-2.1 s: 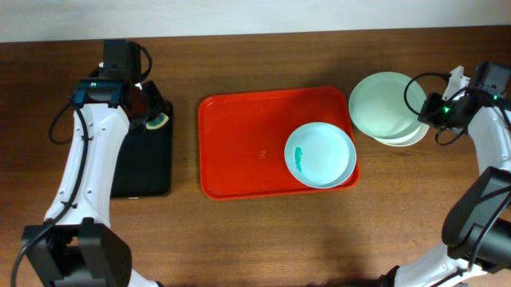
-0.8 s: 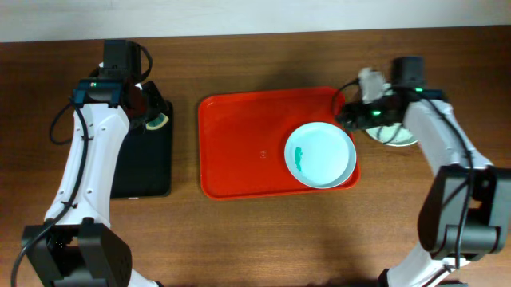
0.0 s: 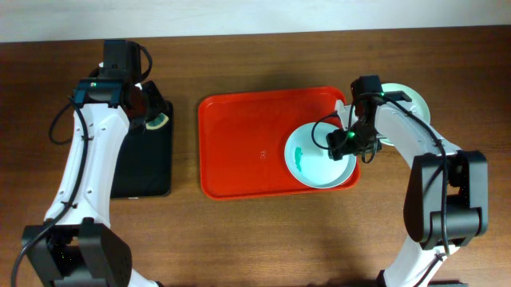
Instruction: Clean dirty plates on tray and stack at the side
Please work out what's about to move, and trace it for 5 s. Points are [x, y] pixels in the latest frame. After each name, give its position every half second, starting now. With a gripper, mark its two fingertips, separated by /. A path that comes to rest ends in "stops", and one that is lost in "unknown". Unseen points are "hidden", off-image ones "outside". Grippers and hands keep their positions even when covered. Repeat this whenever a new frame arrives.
light blue plate: [320, 155] [309, 155] [296, 155] [285, 153] [274, 148] [254, 149] [253, 149] [251, 149] [249, 150] [252, 151] [262, 136]
green and yellow sponge: [155, 114] [160, 115] [181, 121] [203, 127] [226, 134] [243, 140] [242, 151] [237, 150] [231, 148] [193, 132] [153, 133]
robot's left gripper: [149, 110]/[149, 110] [149, 110]/[149, 110] [168, 110]/[168, 110] [195, 120]/[195, 120] [228, 131]/[228, 131] [241, 140]/[241, 140] [237, 150]/[237, 150] [222, 138]/[222, 138] [237, 148]/[237, 148] [196, 135]/[196, 135] [136, 136]/[136, 136]
robot's right gripper: [330, 157]/[355, 152] [329, 159]/[352, 157] [323, 147]/[331, 148] [315, 154]/[324, 154] [308, 149]/[308, 149] [285, 148]/[285, 148] [284, 148]/[284, 148] [280, 149]/[281, 149] [281, 149]/[281, 149] [281, 150]/[281, 150] [290, 111]/[290, 111]

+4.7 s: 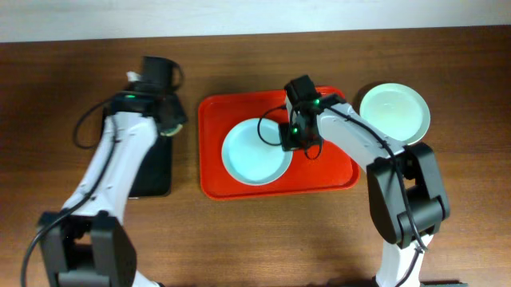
light blue plate: [257, 151] [265, 128] [268, 103] [265, 113] [343, 100] [402, 114] [397, 113] stops
green and yellow sponge: [170, 121] [145, 140] [128, 150] stops
robot's left gripper: [164, 118]/[164, 118] [133, 145]/[133, 145] [116, 149]/[145, 126] [111, 141]/[141, 117] stops
robot's right gripper: [290, 144]/[290, 144] [288, 105]/[288, 104] [271, 84]/[271, 84] [253, 101]/[253, 100] [379, 104]/[379, 104] [431, 127]/[435, 130] [408, 118]/[436, 140] [360, 170]/[399, 173] [356, 173]/[394, 176] [351, 185]/[393, 170] [344, 178]/[385, 165]

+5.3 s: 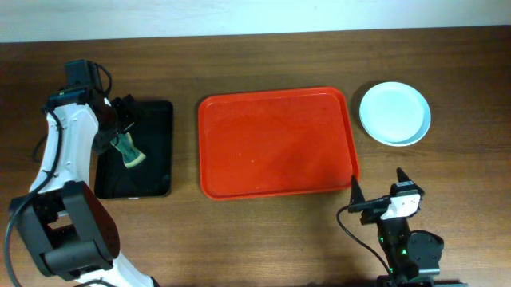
robot's left gripper: [112, 141]/[141, 117] [112, 141]/[141, 117] [112, 141]/[141, 117] [110, 142]/[140, 117] [112, 118]/[159, 117] [123, 171]/[171, 177] [124, 182]/[169, 180] [115, 186]/[159, 178] stops

